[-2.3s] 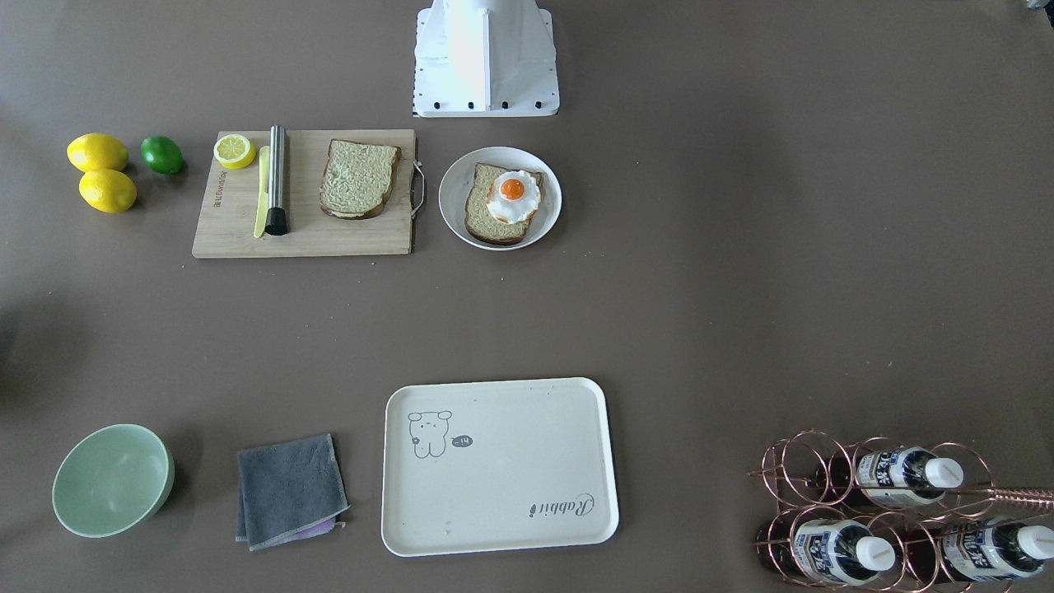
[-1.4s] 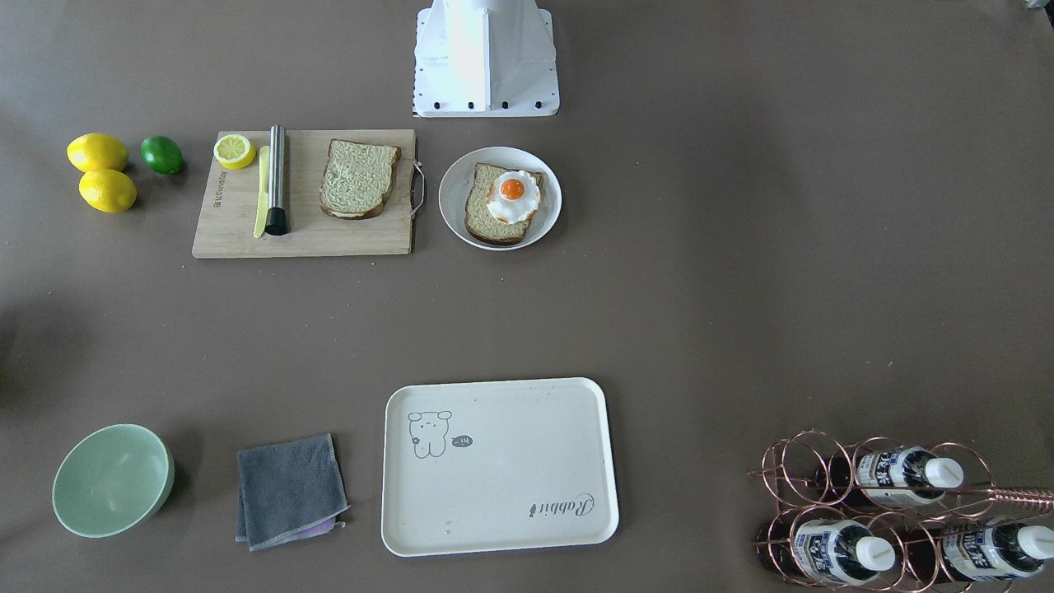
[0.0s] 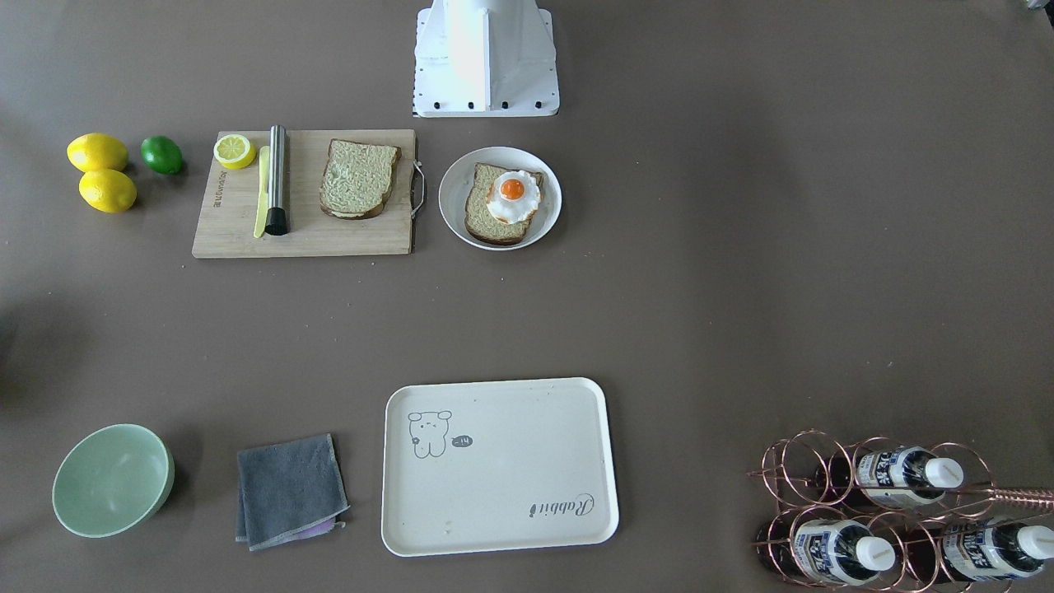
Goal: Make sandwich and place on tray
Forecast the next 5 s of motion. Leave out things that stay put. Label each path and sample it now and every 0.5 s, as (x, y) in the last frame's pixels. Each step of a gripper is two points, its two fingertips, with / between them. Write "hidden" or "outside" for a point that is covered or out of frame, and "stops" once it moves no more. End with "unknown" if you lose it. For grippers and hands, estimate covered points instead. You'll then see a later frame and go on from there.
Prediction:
robot's left gripper: outside outside outside outside outside outside outside outside (1048, 232)/(983, 229) (905, 242)/(851, 233) (853, 246)/(801, 240)
robot's right gripper: outside outside outside outside outside outside outside outside outside (105, 225)/(46, 239) (236, 197)/(181, 210)

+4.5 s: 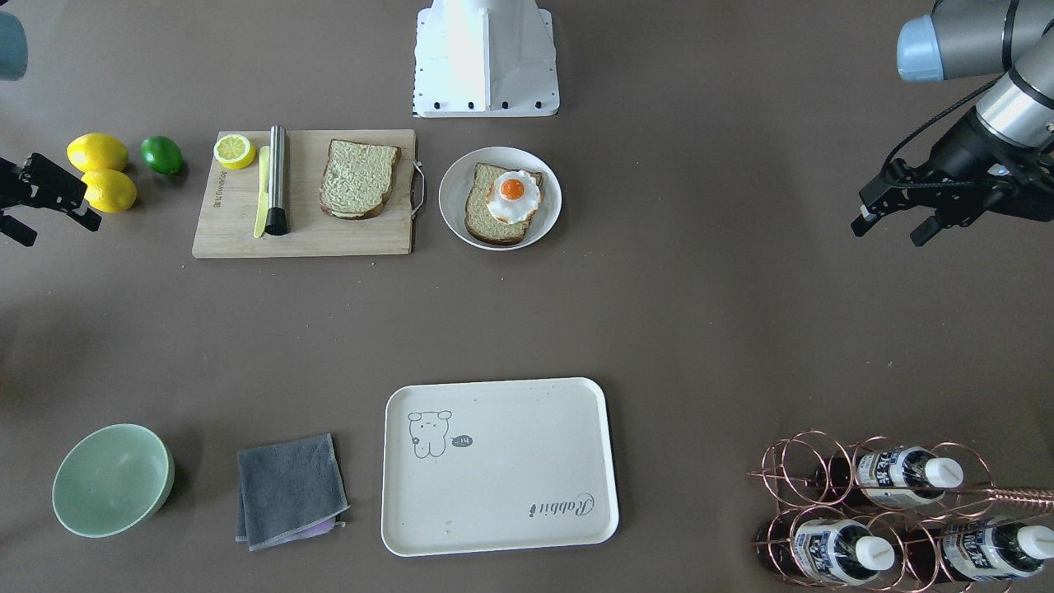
plain top bread slice: (359, 178) (359, 178) (359, 178) (359, 178) (359, 178) (365, 179) (373, 179) (375, 183) (411, 168) (453, 163) (501, 174)
robot's left gripper: (912, 242)/(857, 233) (855, 246)/(803, 239) (834, 253)/(782, 248) (832, 254)/(778, 249) (830, 255)/(777, 250) (830, 257)/(776, 252) stops
robot's right gripper: (96, 226)/(36, 240) (226, 199)/(171, 213) (332, 170)/(281, 182) (370, 162)/(320, 173) (367, 168)/(318, 178) (358, 180)/(325, 186) (352, 183)/(335, 186) (344, 184)/(341, 185) (355, 167)/(352, 168) (434, 162)/(431, 163) (477, 174)/(474, 175)

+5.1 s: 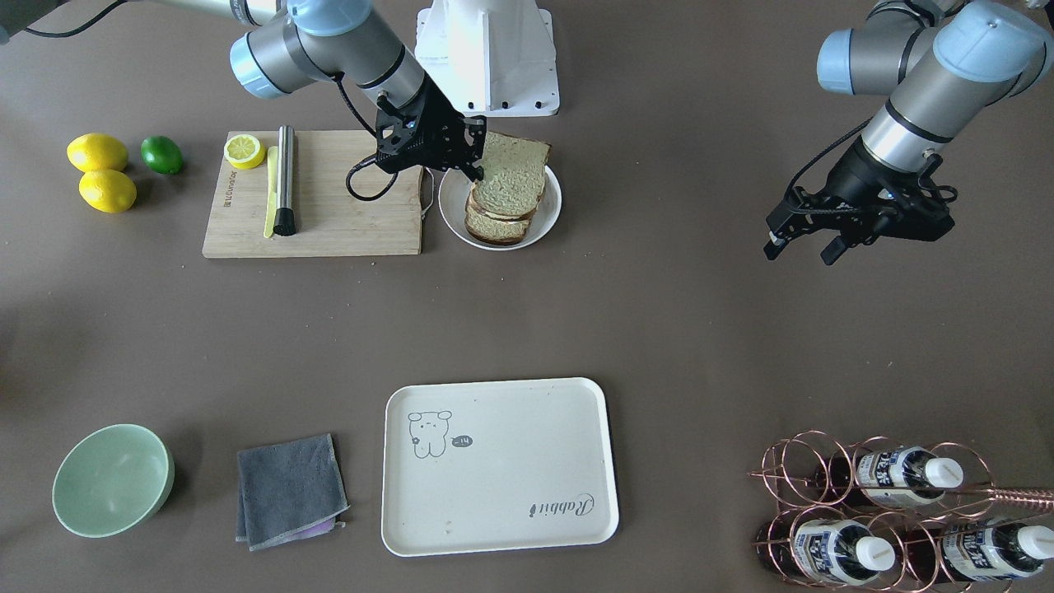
plain top bread slice: (509, 176) (507, 183) (506, 190) (504, 197) (504, 198) (504, 198) (504, 198) (504, 198) (504, 198) (497, 200) (487, 204)
robot's left gripper: (823, 261)/(769, 256) (823, 264)/(770, 260) (822, 266)/(769, 261) (777, 264)/(725, 260) (676, 246)/(627, 242) (623, 220)/(576, 216) (588, 205)/(558, 202) (576, 203)/(553, 201) (565, 203)/(548, 202) (554, 204)/(552, 204) (546, 201)/(544, 200)
robot's right gripper: (479, 177)/(476, 178) (475, 195)/(472, 196) (493, 188)/(468, 196) (491, 168)/(441, 185) (433, 176)/(382, 192) (396, 192)/(345, 207) (364, 193)/(313, 209) (359, 190)/(308, 207) stops

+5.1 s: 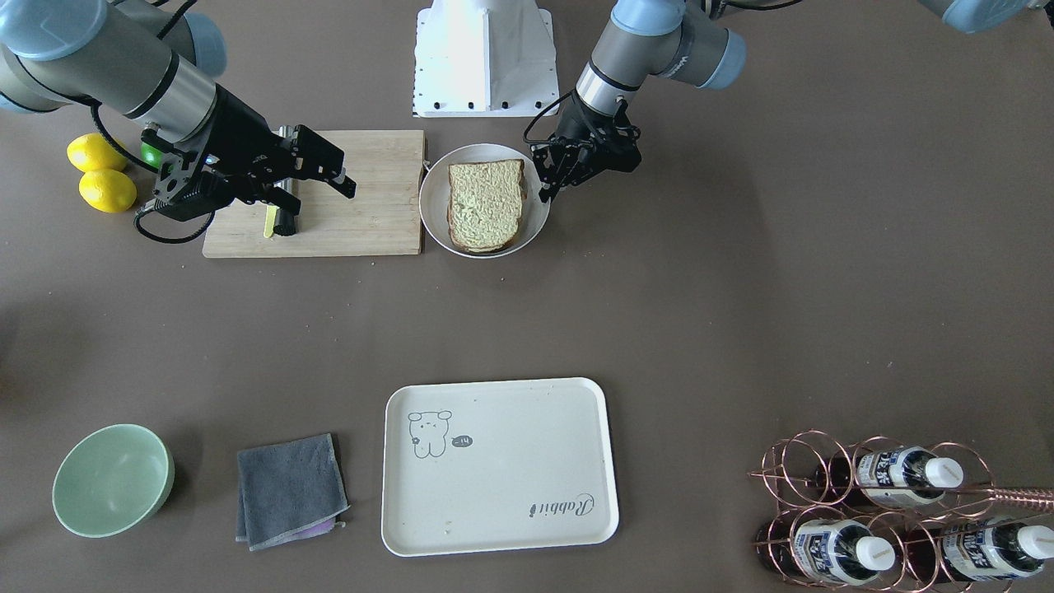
plain top bread slice: (486, 204) (495, 252) (504, 299) (509, 371) (514, 446) (506, 452) stops
round white plate: (484, 201) (493, 248) (501, 294) (506, 365) (511, 440) (503, 445) stops
bread slice with egg topping: (486, 209) (494, 256) (503, 302) (508, 373) (512, 448) (505, 453) stops
robot's left gripper: (546, 201)/(544, 200) (557, 234)/(556, 234) (567, 276)/(565, 276) (558, 321)/(557, 321) (571, 398)/(570, 399) (562, 414)/(560, 415) (560, 406)/(549, 412) (583, 413)/(556, 429) (615, 394)/(571, 416) (712, 329)/(658, 344) (817, 301)/(755, 313)
robot's right gripper: (351, 192)/(300, 209) (331, 187)/(282, 206) (302, 200)/(253, 219) (289, 214)/(239, 233) (289, 222)/(238, 240) (288, 236)/(237, 252) (288, 240)/(237, 255) (289, 240)/(237, 256) (283, 242)/(231, 258) (248, 254)/(195, 268) (136, 292)/(69, 300)

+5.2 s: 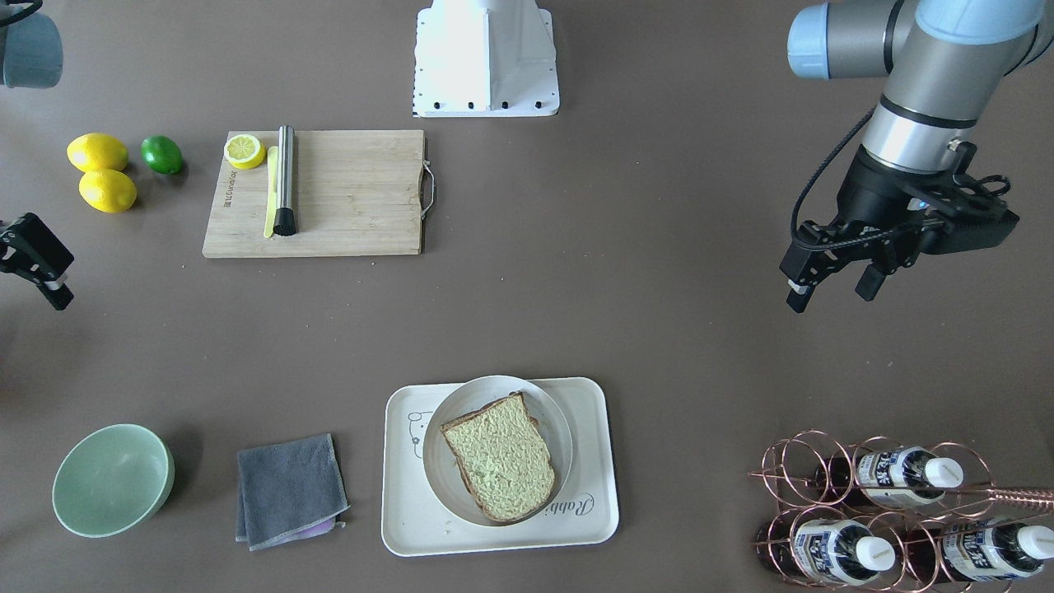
robot's left gripper: (862, 299)/(798, 309) (1028, 284)/(954, 290) outside outside outside outside outside outside outside outside outside
robot's right gripper: (65, 304)/outside outside outside outside outside outside outside outside outside outside outside

